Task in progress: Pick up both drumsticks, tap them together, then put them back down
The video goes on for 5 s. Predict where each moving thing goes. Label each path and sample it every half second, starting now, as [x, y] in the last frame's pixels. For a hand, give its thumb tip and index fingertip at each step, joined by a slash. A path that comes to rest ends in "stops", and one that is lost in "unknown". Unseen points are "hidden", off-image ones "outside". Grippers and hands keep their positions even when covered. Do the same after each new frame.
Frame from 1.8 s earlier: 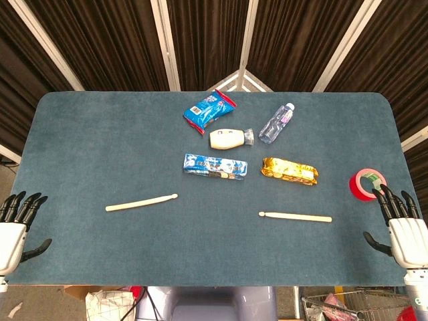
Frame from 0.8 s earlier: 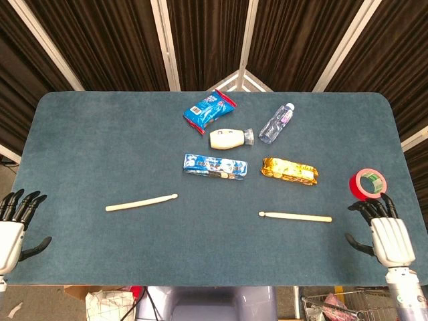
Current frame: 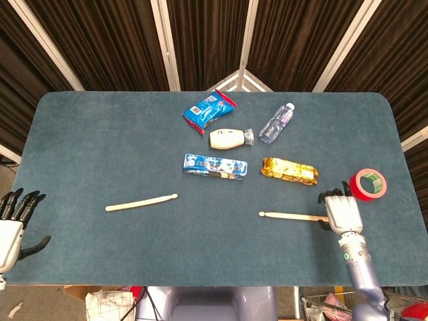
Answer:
right robot hand: [319, 221]/[319, 202] [314, 222]/[314, 207] [313, 222]/[313, 207] [312, 222]/[312, 208] [311, 222]/[311, 209] [311, 222]/[311, 211] [311, 222]/[311, 212] stops

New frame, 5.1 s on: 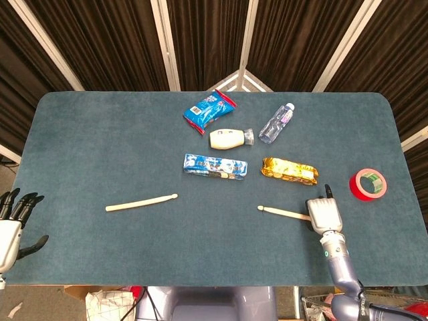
wooden drumstick: [294, 215] [288, 211] [280, 206] [282, 197] [281, 187] [275, 183] [275, 181] [278, 180] [280, 179] [285, 177] [286, 177]
left robot hand: [48, 236]/[43, 197] [49, 236]/[44, 197] [51, 236]/[47, 197] [64, 234]/[65, 197] [85, 221]/[89, 190] [101, 211]/[104, 188] [111, 213]/[114, 194] [116, 215]/[119, 198] [122, 211]/[124, 195] [126, 211]/[128, 199] [126, 211]/[129, 201]
right robot hand: [308, 221]/[308, 213] [302, 218]/[304, 211] [293, 215]/[297, 208] [295, 204]/[300, 196] [294, 193]/[299, 185] [288, 189]/[293, 181] [288, 187]/[293, 179] [291, 186]/[296, 178] [294, 186]/[299, 178] [299, 184]/[304, 176] [300, 183]/[304, 175]

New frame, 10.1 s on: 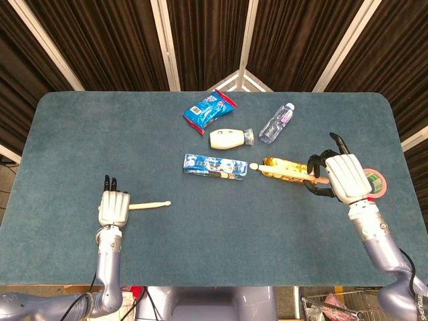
wooden drumstick: [134, 207] [133, 205] [132, 202] [129, 195] [128, 186] [132, 175] [128, 159] [142, 155] [170, 164] [186, 168] [194, 171]
wooden drumstick: [290, 173] [290, 173] [290, 172] [290, 169] [293, 160] [284, 151] [276, 153] [259, 157] [239, 159] [223, 162] [212, 167]
left robot hand: [124, 211]/[126, 201] [122, 210]/[124, 199] [121, 208]/[123, 196] [117, 200]/[119, 189] [117, 190]/[116, 181] [124, 178]/[121, 171] [113, 162]/[110, 155] [135, 160]/[131, 154] [160, 169]/[157, 163] [174, 174]/[171, 167] [183, 175]/[179, 168]
right robot hand: [304, 181]/[309, 173] [304, 180]/[309, 172] [304, 179]/[310, 171] [305, 176]/[310, 168] [307, 168]/[312, 160] [298, 160]/[303, 152] [292, 162]/[296, 155] [275, 167]/[280, 159] [259, 169]/[263, 162] [244, 173]/[248, 165] [234, 178]/[237, 170]

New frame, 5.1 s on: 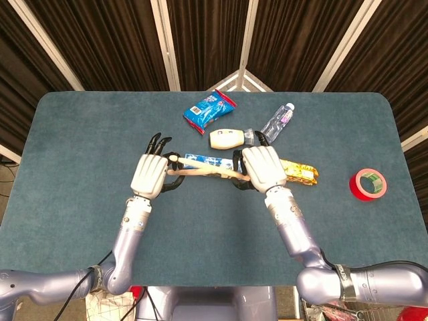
wooden drumstick: [195, 172] [187, 185] [160, 183] [134, 196] [130, 200] [142, 198] stops
wooden drumstick: [210, 168] [213, 168] [242, 159] [271, 172] [292, 185] [295, 187] [294, 197] [290, 203] [292, 204] [294, 201] [294, 199]
left robot hand: [184, 175]/[181, 168] [183, 179]/[181, 173] [150, 179]/[149, 173] [125, 196]/[124, 189] [119, 203]/[119, 193] [121, 207]/[125, 184] [102, 199]/[106, 171] [83, 199]/[86, 169] [86, 200]/[90, 171] [86, 200]/[90, 170] [82, 199]/[84, 168]
right robot hand: [233, 179]/[235, 171] [235, 179]/[238, 171] [262, 171]/[265, 163] [290, 179]/[293, 171] [309, 192]/[312, 185] [314, 194]/[316, 187] [312, 203]/[314, 196] [306, 207]/[308, 200] [307, 209]/[308, 202] [308, 210]/[307, 197] [311, 205]/[305, 176]

